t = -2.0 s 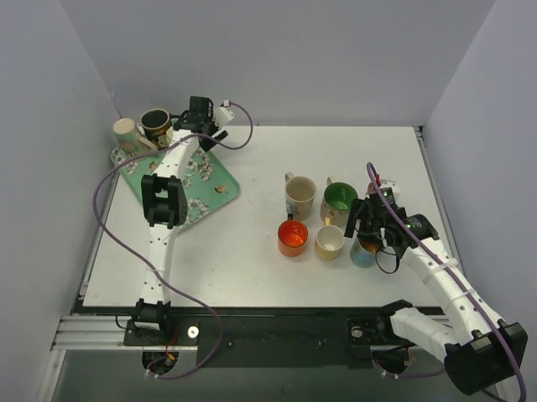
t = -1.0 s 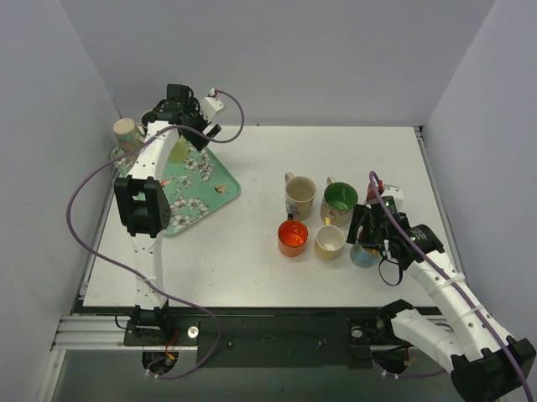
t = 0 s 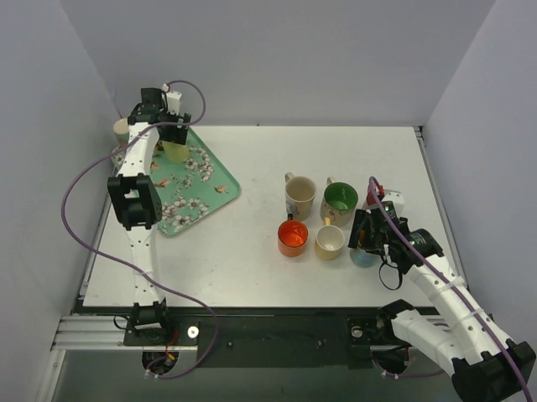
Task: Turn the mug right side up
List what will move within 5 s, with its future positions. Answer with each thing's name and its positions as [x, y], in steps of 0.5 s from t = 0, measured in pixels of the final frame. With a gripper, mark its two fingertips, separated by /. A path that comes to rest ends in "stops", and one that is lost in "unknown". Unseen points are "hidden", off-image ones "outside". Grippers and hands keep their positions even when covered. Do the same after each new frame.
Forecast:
yellow-green mug: [175, 147] [177, 147] [186, 153] [202, 158] [227, 172] [236, 184] [235, 193] [231, 192] [225, 188] [227, 195] [231, 204]
robot's left gripper: [163, 137]/[185, 142] [165, 136]/[187, 141] [173, 141]/[193, 147] [185, 143]/[200, 152] [223, 155]/[231, 174] [235, 164]/[237, 187] [240, 167]/[240, 192] [236, 177]/[238, 194] [222, 167]/[231, 183] [229, 183]/[232, 195] [233, 184]/[231, 200]
robot's right gripper: [353, 240]/[380, 245] [353, 241]/[379, 246] [354, 240]/[380, 245] [342, 213]/[370, 214] [261, 186]/[282, 172] [249, 189]/[260, 179] [252, 198]/[258, 191] [253, 199]/[256, 196] [240, 192]/[244, 192] [246, 202]/[251, 202] [247, 207]/[252, 205]

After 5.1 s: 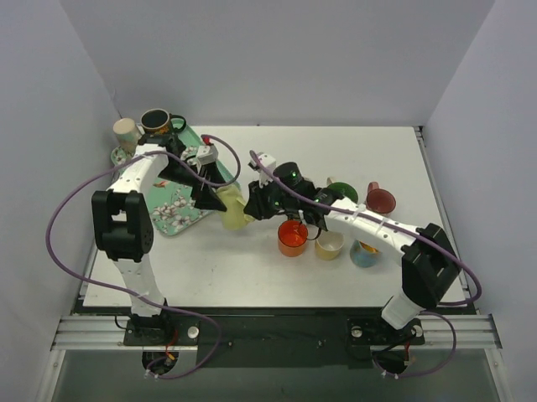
yellow-green mug: [232, 207] [230, 216] [227, 225] [225, 226] [223, 226] [222, 225] [222, 223] [228, 224] [233, 218] [234, 200] [236, 182]
robot's left gripper: [230, 190]/[227, 207] [227, 202]/[223, 223] [227, 206]/[222, 228] [227, 209]/[222, 231] [227, 210]/[222, 231] [226, 200]/[223, 220] [219, 199]/[219, 212] [219, 209]/[218, 224] [215, 207]/[215, 224] [215, 196]/[219, 221] [213, 176]/[223, 201]
robot's right gripper: [244, 211]/[248, 209] [243, 228]/[246, 224] [242, 235]/[245, 231] [238, 240]/[247, 230] [233, 237]/[239, 230] [235, 228]/[238, 225] [236, 218]/[239, 216] [239, 229]/[242, 226] [246, 227]/[249, 225] [247, 207]/[251, 208] [244, 191]/[247, 192]

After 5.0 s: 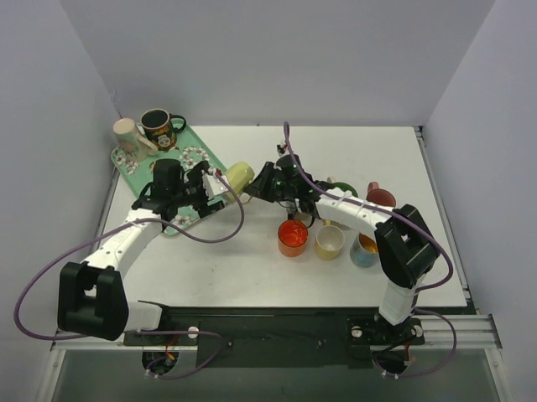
yellow-green mug: [236, 182] [233, 184] [231, 191] [238, 202] [260, 201] [263, 192] stops
robot's left gripper: [213, 177]/[223, 202] [212, 164]/[225, 185] [219, 179]/[220, 181] [226, 199]/[228, 200] [246, 204]/[248, 204] [244, 194]/[253, 195] [233, 173]/[256, 177] [155, 119]/[176, 135] [131, 120]/[136, 146] [123, 107]/[146, 121] [112, 119]/[137, 116]
robot's right gripper: [244, 191]/[247, 192] [241, 188]/[244, 190] [241, 194]/[250, 197] [281, 176]/[314, 178] [309, 191]/[343, 193] [320, 195]/[354, 198] [318, 198]/[352, 200] [313, 208]/[346, 205] [309, 212]/[342, 204] [305, 216]/[336, 207] [301, 219]/[333, 210]

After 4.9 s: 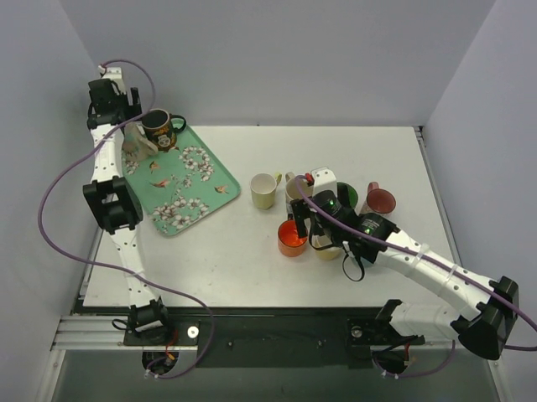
tall cream patterned mug: [133, 139] [133, 140] [136, 147] [149, 171] [167, 176] [180, 171] [187, 164] [190, 160] [192, 150] [205, 174] [215, 199]
robot's left gripper: [111, 114]/[137, 112] [114, 127]/[139, 123] [116, 131]/[139, 126] [129, 163]/[152, 161] [151, 159]/[173, 159] [162, 152]/[183, 152] [163, 148]/[185, 146] [164, 142]/[185, 139] [167, 143]/[186, 139] [171, 157]/[188, 154] [170, 166]/[180, 165]
robot's right gripper: [300, 221]/[331, 211] [304, 219]/[336, 210] [306, 220]/[337, 211] [298, 216]/[330, 207] [266, 173]/[298, 173] [214, 158]/[228, 178] [196, 153]/[198, 180] [202, 156]/[203, 179] [206, 159]/[206, 164] [210, 160]/[212, 164] [208, 172]/[210, 175]

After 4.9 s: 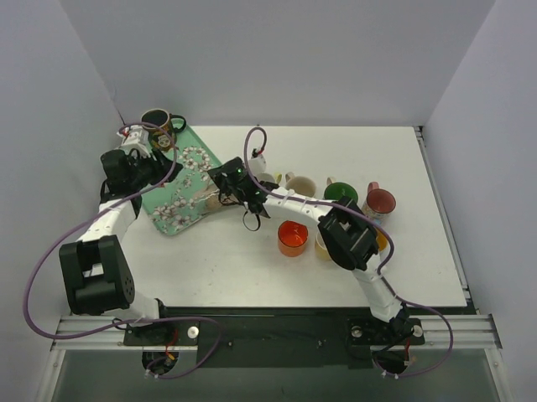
tall cream patterned mug: [216, 199] [211, 196] [228, 208] [236, 225] [245, 227] stops
robot's left gripper: [171, 165]/[182, 165] [153, 158]/[164, 156] [156, 164]/[167, 162] [162, 164]/[173, 164] [165, 164]/[176, 164] [150, 136]/[170, 136] [142, 119]/[165, 115] [142, 124]/[163, 116] [146, 120]/[166, 115] [153, 94]/[177, 107] [184, 107]/[188, 129]
robot's right gripper: [209, 172]/[211, 175] [201, 180]/[204, 180] [205, 226]/[208, 223] [219, 247]/[221, 244] [227, 258]/[238, 241] [229, 261]/[245, 240] [247, 261]/[266, 239] [258, 262]/[278, 241] [257, 262]/[278, 242] [257, 262]/[278, 242] [261, 261]/[282, 242]

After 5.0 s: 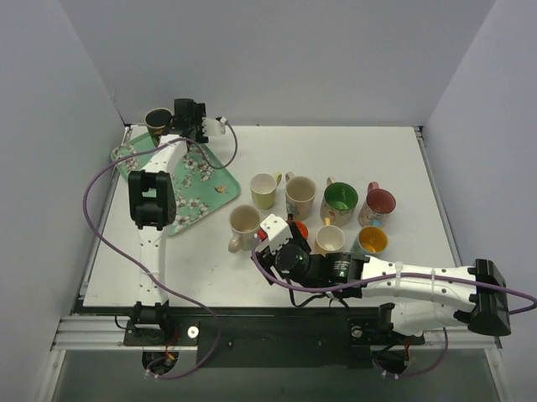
black mug with skull design: [163, 129] [162, 129] [161, 129] [168, 137] [176, 147] [184, 152] [190, 161] [229, 167] [379, 155] [423, 243] [413, 240]
robot's left gripper: [183, 109]/[186, 132] [185, 108]/[183, 127] [180, 113]/[180, 113] [175, 111]/[176, 112] [162, 128]/[163, 129] [169, 122]/[171, 122] [195, 135]/[196, 136] [187, 128]/[203, 136] [169, 131]/[191, 138] [170, 158]/[192, 163] [165, 175]/[188, 179]
robot's right gripper: [262, 261]/[283, 242] [265, 259]/[286, 241] [265, 257]/[287, 240] [265, 256]/[286, 239] [262, 224]/[287, 209] [204, 180]/[230, 164] [183, 173]/[197, 164] [206, 176]/[210, 174] [333, 159]/[338, 158] [420, 229]/[423, 231] [403, 223]/[406, 225]

